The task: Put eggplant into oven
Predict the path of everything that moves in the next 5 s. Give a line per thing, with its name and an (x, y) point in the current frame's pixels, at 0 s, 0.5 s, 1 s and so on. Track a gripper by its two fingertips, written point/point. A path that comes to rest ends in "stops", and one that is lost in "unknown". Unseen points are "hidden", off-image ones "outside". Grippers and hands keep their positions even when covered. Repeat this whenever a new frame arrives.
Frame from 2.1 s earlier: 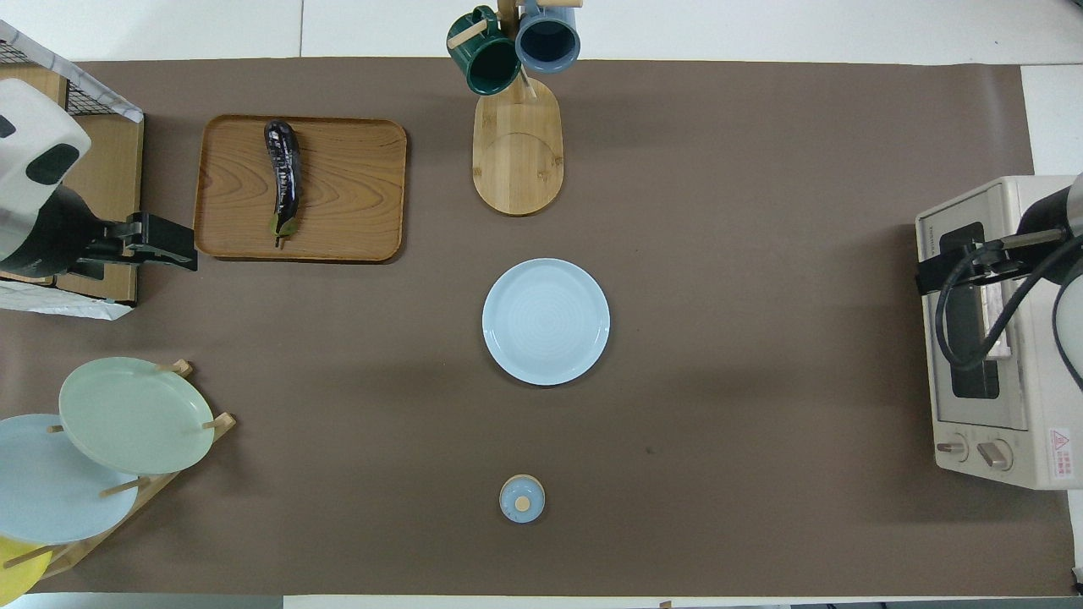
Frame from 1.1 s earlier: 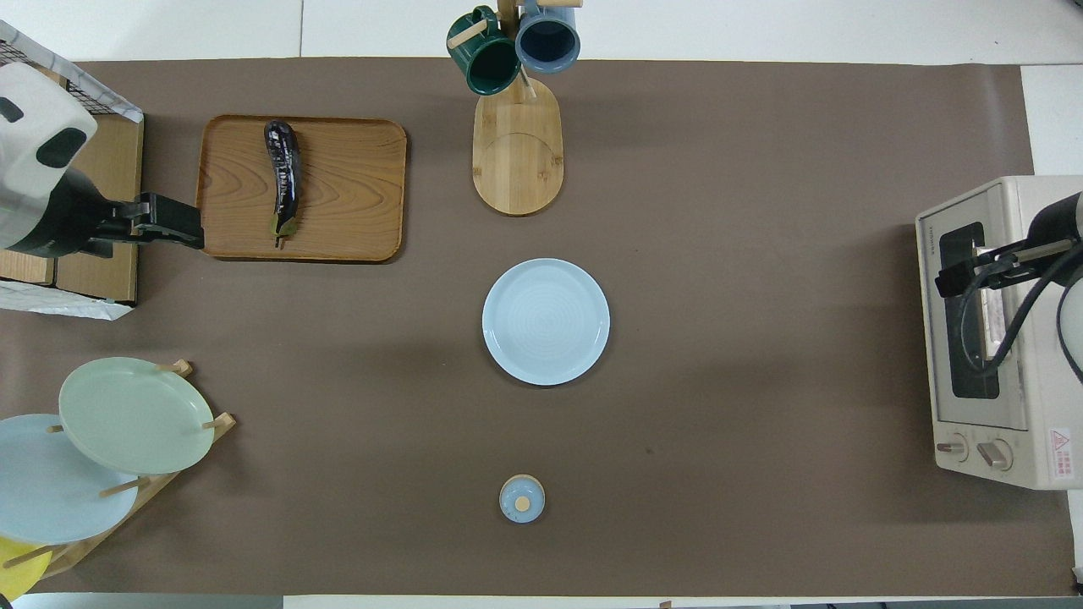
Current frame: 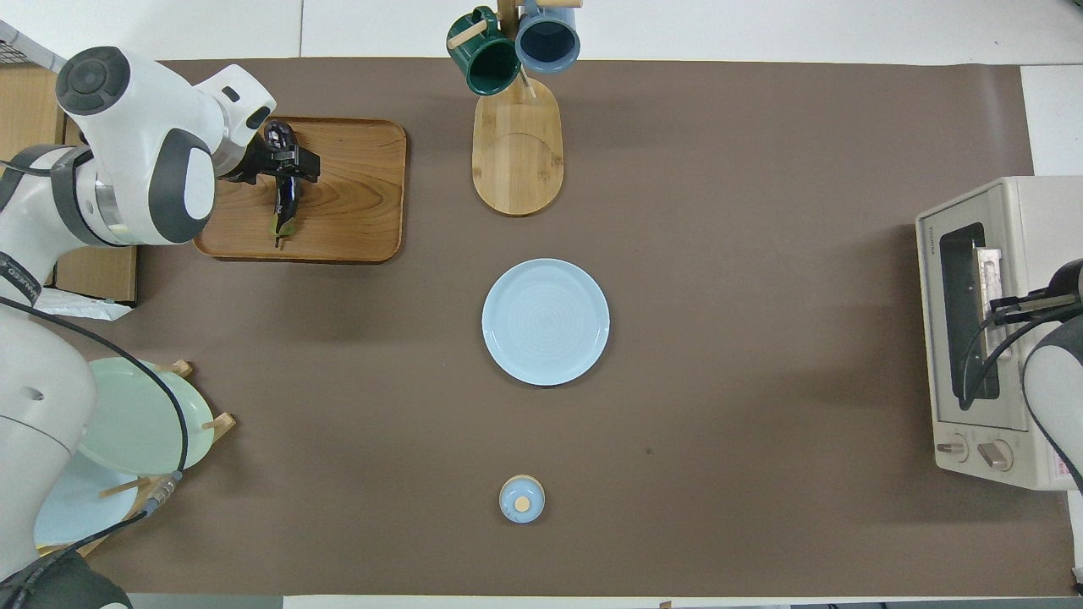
dark purple eggplant: (284, 179) (284, 179) (286, 177) (329, 203) (413, 260) (505, 316) (536, 324) (540, 323) (540, 323) (540, 323) hidden
oven door with glass window: (971, 308) (971, 308) (971, 308) (955, 308) (922, 310) (889, 315) (880, 318) stops
robot's left gripper: (310, 172)/(253, 174) (315, 183)/(264, 184) (303, 185)/(280, 185) (301, 182)/(281, 185) (434, 260)/(412, 264) (518, 310)/(498, 312) (550, 326)/(530, 327) (554, 328)/(535, 329) (564, 320)/(515, 323) (442, 242)/(379, 257) (278, 236)/(210, 243)
robot's right gripper: (1014, 311)/(1013, 311) (1008, 315)/(1007, 315) (999, 312)/(998, 312) (993, 311)/(993, 311) (892, 302)/(891, 302) (822, 302)/(821, 302) (806, 307)/(806, 307) (754, 295)/(754, 295) (751, 286)/(710, 290) (729, 274)/(665, 281) (551, 296)/(484, 301)

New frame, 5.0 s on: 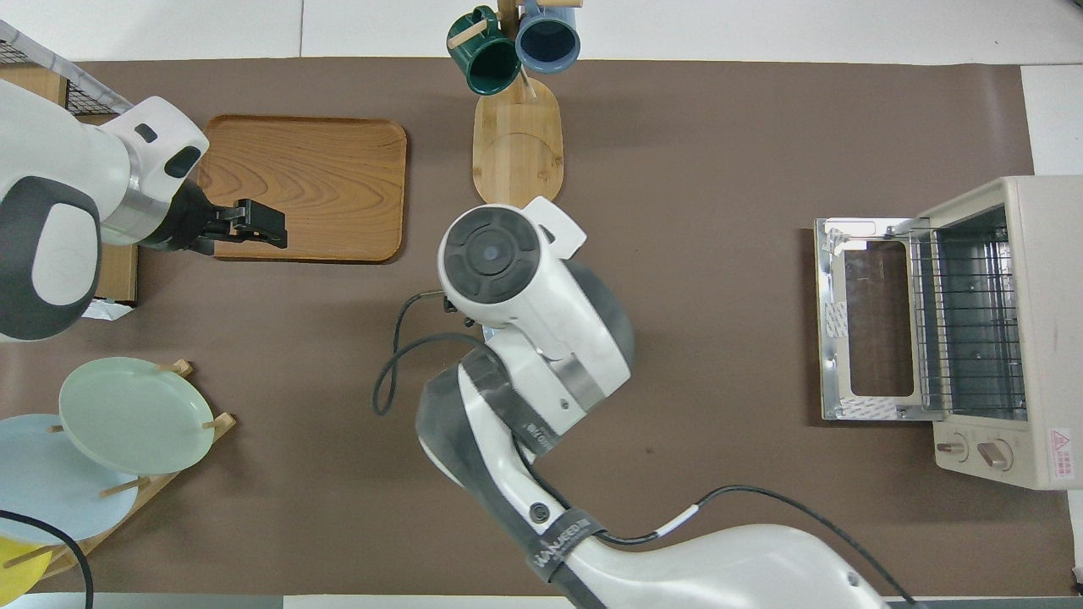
dark purple eggplant: hidden (540, 323) (540, 323) (541, 325) (564, 320) (649, 286) hidden hidden hidden hidden hidden
light blue plate: (545, 321) (545, 321) (545, 321) (546, 324) (563, 319) (629, 288) hidden (948, 284) (962, 288) stops
robot's left gripper: (277, 236)/(208, 243) (239, 248)/(162, 250) (219, 264)/(137, 263) (210, 290)/(128, 282) (192, 277)/(106, 273) (172, 273)/(84, 273) (178, 276)/(91, 275) stops
robot's right gripper: (548, 297)/(481, 301) (500, 314)/(444, 320) (496, 327)/(476, 329) (488, 333)/(486, 333) (520, 315)/(519, 315) (617, 281)/(616, 282) (779, 290)/(777, 290) (879, 298)/(877, 298) (914, 311)/(912, 312) (926, 310)/(898, 318) (852, 292)/(844, 295)

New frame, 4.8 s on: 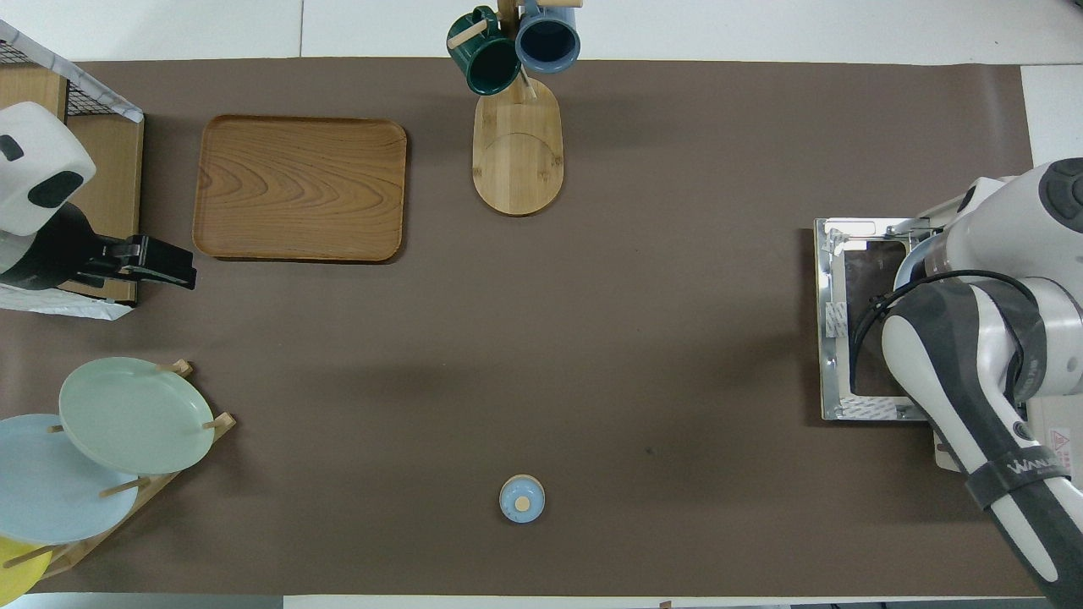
light blue plate: (956, 291) (983, 294) (983, 294) (983, 294) (983, 294) hidden (1012, 294) stops
oven door with glass window: (878, 318) (878, 318) (878, 318) (884, 317) (919, 312) (964, 308) stops
robot's right gripper: (900, 296)/(870, 306) (806, 308)/(805, 308) (808, 317)/(807, 317) (809, 319)/(808, 319) (873, 299)/(873, 300) (994, 296)/(989, 297) (1042, 265)/(973, 285) (1043, 274)/(958, 298) (1041, 283)/(955, 308) (1044, 286)/(954, 306) (1057, 286)/(967, 304)

